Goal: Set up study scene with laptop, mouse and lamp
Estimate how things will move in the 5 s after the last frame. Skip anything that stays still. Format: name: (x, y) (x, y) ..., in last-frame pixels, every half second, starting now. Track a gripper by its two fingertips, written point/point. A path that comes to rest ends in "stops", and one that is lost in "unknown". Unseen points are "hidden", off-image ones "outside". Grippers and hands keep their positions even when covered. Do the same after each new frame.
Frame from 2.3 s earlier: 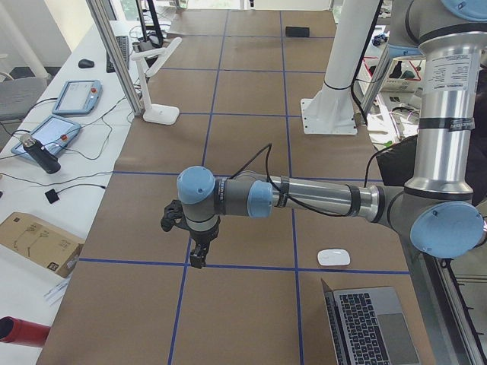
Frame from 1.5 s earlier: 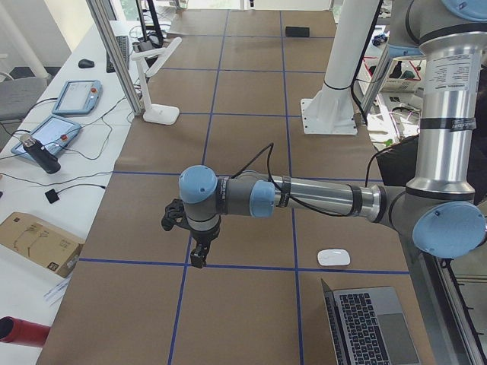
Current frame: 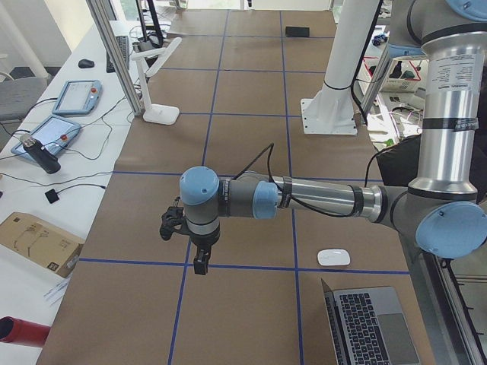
robot's left gripper: (204, 270)/(211, 243) (237, 305)/(229, 272) (294, 319)/(268, 295) (331, 328)/(297, 315) (347, 335)/(312, 329) (353, 337)/(319, 333) (357, 340)/(322, 337) (357, 341)/(323, 338) (356, 342)/(322, 339) (356, 345)/(322, 342) (350, 346)/(325, 343)

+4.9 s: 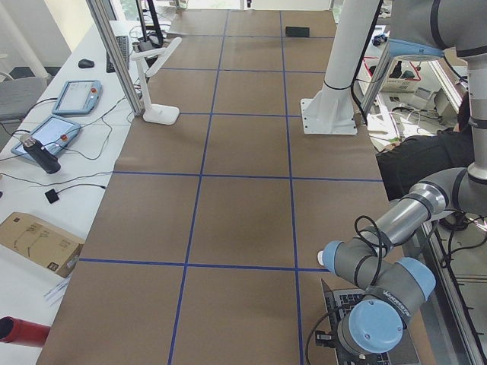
grey laptop: (370, 328) (362, 328) (352, 328) (313, 326) (276, 294) (238, 251) (228, 196) (234, 163) (245, 138) (243, 133) (239, 130)
robot's left gripper: (353, 346)/(323, 342) (335, 343)/(332, 343) (326, 337)/(323, 337) (294, 323)/(292, 322) (250, 277)/(248, 277) (215, 214)/(213, 213) (202, 155)/(200, 155) (213, 120)/(211, 120) (227, 102)/(226, 102) (226, 98)/(225, 98) (222, 95)/(221, 96)

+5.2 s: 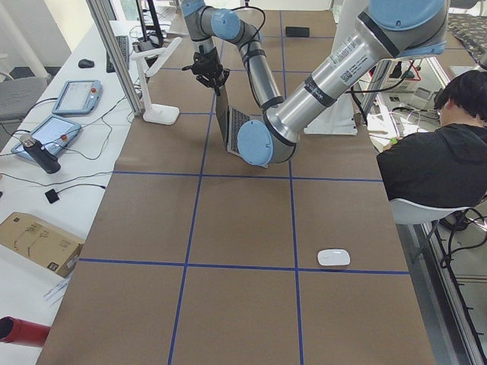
grey laptop: (237, 129) (232, 132) (227, 134) (221, 137) stops
robot's left gripper: (220, 96)/(219, 96) (212, 101)/(211, 101) (202, 109)/(201, 109) (197, 114)/(196, 114) (195, 116)/(194, 116) (200, 115)/(185, 115) (206, 113)/(186, 111) (216, 121)/(197, 113) (224, 134)/(210, 122) (232, 143)/(223, 129) (232, 144)/(224, 129)
robot's right gripper: (248, 8)/(249, 2) (246, 8)/(247, 3) (245, 8)/(246, 3) (245, 8)/(246, 3) (245, 8)/(246, 3) (245, 8)/(246, 3) (245, 6)/(245, 1) (255, 8)/(252, 4) (274, 14)/(269, 12) (281, 19)/(275, 19) (282, 24)/(274, 25)

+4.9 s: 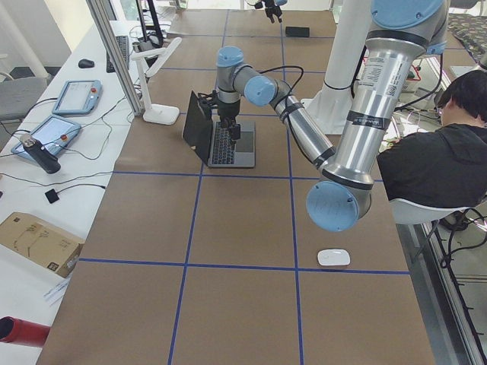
black mouse pad: (298, 32) (298, 32) (298, 32) (298, 32) (298, 32) (298, 32) (297, 32) (296, 32) (288, 31) (276, 30) (263, 28)
robot's right gripper: (282, 23)/(275, 24) (283, 27)/(276, 28) (287, 28)/(281, 30) (289, 28)/(283, 30) (294, 28)/(287, 30) (295, 28)/(289, 30) (295, 29)/(290, 31) (291, 31)/(291, 31) (287, 28)/(287, 29) (278, 22)/(278, 22) (264, 21)/(264, 21)

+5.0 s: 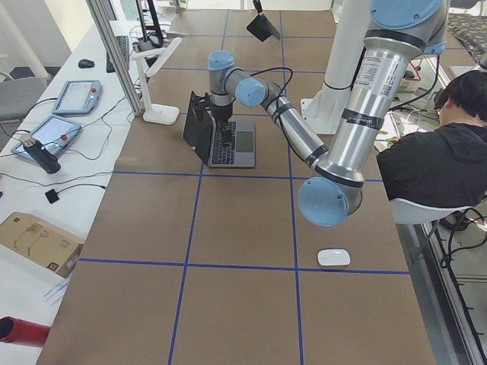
black mouse pad: (263, 27) (258, 40) (254, 54) (249, 70) (247, 82) (248, 91) (248, 98) stops
robot's left gripper: (225, 147)/(219, 132) (220, 161)/(218, 146) (215, 177)/(213, 161) (213, 179)/(211, 163) (213, 182)/(211, 165) (212, 184)/(210, 168) (212, 185)/(210, 169) stops
robot's right gripper: (263, 21)/(263, 21) (257, 31)/(257, 31) (254, 51)/(254, 51) (248, 69)/(248, 69) (242, 81)/(242, 81) (239, 94)/(239, 94) (237, 101)/(237, 101) (235, 102)/(235, 102) (234, 102)/(234, 102) (232, 103)/(232, 101) (225, 99)/(226, 94)

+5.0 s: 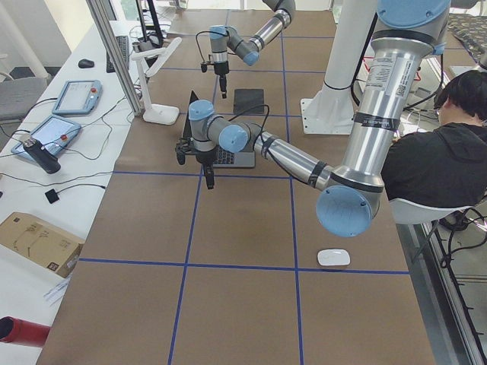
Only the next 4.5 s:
robot's left gripper: (210, 188)/(208, 172) (213, 194)/(211, 177) (240, 221)/(239, 202) (273, 249)/(267, 227) (299, 260)/(290, 237) (315, 255)/(307, 233) (327, 259)/(321, 237) (332, 259)/(329, 237) (336, 273)/(334, 249) (333, 269)/(331, 247)
robot's right gripper: (225, 99)/(225, 94) (212, 83)/(215, 78) (212, 66)/(215, 60) (219, 59)/(221, 52) (226, 56)/(227, 50) (228, 56)/(229, 49) stops

